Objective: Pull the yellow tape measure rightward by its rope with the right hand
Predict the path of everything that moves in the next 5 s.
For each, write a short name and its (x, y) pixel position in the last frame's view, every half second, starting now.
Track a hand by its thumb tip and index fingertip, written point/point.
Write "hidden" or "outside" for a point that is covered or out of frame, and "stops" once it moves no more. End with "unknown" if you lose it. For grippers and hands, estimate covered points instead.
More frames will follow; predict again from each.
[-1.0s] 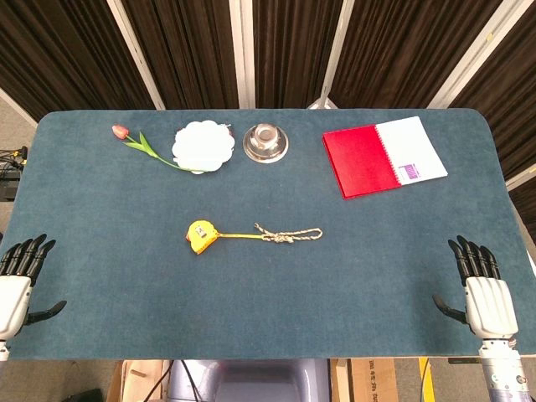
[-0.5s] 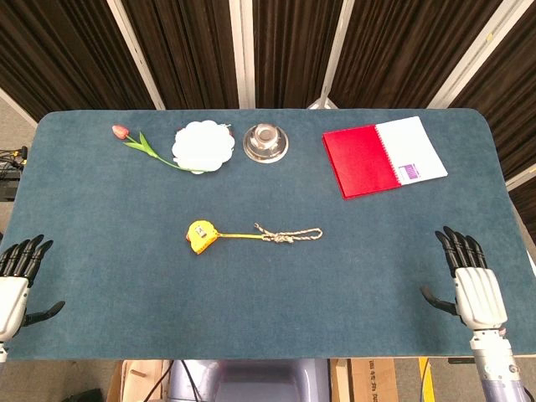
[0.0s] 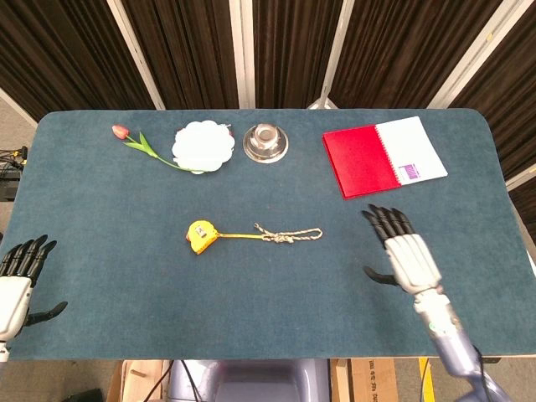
yellow tape measure: (203, 236) (203, 236) (203, 236) (203, 236) (203, 236) (203, 236) (203, 236) (203, 236) (203, 236) (213, 237) (239, 237)
knotted beige rope: (288, 234) (288, 234) (288, 234) (288, 234) (288, 234) (288, 234) (288, 234) (288, 234) (287, 234) (300, 229) (328, 224)
right robot hand: (364, 268)/(362, 211) (313, 256)/(307, 229) (301, 246)/(299, 232) (307, 243)/(307, 234) (311, 241)/(312, 234) (312, 240)/(313, 234) (314, 239)/(315, 234) (315, 239)/(316, 234) (314, 237)/(315, 232) (330, 233)/(332, 227) (357, 226)/(360, 221)

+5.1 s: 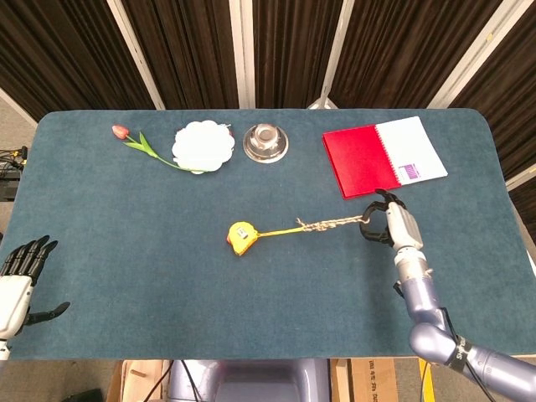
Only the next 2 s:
yellow tape measure: (243, 237) (287, 235) (337, 231) (373, 228) (373, 228)
knotted beige rope: (332, 223) (375, 214) (426, 203) (461, 201) (453, 224)
right robot hand: (361, 225)/(363, 220) (405, 214)/(407, 209) (456, 202)/(460, 197) (489, 198)/(497, 188) (470, 217)/(496, 176)

